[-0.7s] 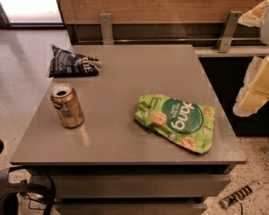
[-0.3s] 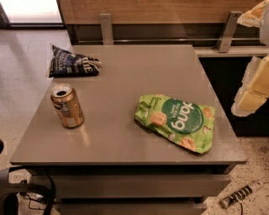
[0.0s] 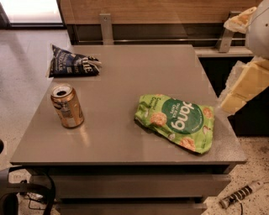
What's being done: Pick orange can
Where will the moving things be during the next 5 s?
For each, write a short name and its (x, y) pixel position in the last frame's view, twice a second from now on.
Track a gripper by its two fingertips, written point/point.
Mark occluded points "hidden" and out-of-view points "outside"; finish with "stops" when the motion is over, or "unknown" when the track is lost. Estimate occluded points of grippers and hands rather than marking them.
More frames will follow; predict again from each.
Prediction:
orange can: (68, 106) (68, 106) (68, 106) (68, 106) (68, 106) (68, 106) (68, 106) (68, 106) (67, 107) (64, 109) (62, 109)
robot gripper: (219, 111)/(225, 26) (181, 118)/(193, 39) (158, 121)/(172, 47) (143, 123)/(156, 52) (123, 124)/(136, 58) (101, 126)/(116, 64) (79, 127)/(95, 71) (62, 134)/(82, 78) (53, 128)/(71, 86) (48, 120)/(63, 92) (47, 118)/(61, 94)

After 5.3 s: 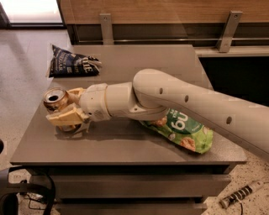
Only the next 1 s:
orange can: (62, 110) (60, 107) (56, 99)
robot gripper: (47, 117)/(60, 94) (46, 114)/(59, 92) (42, 106)/(57, 84)

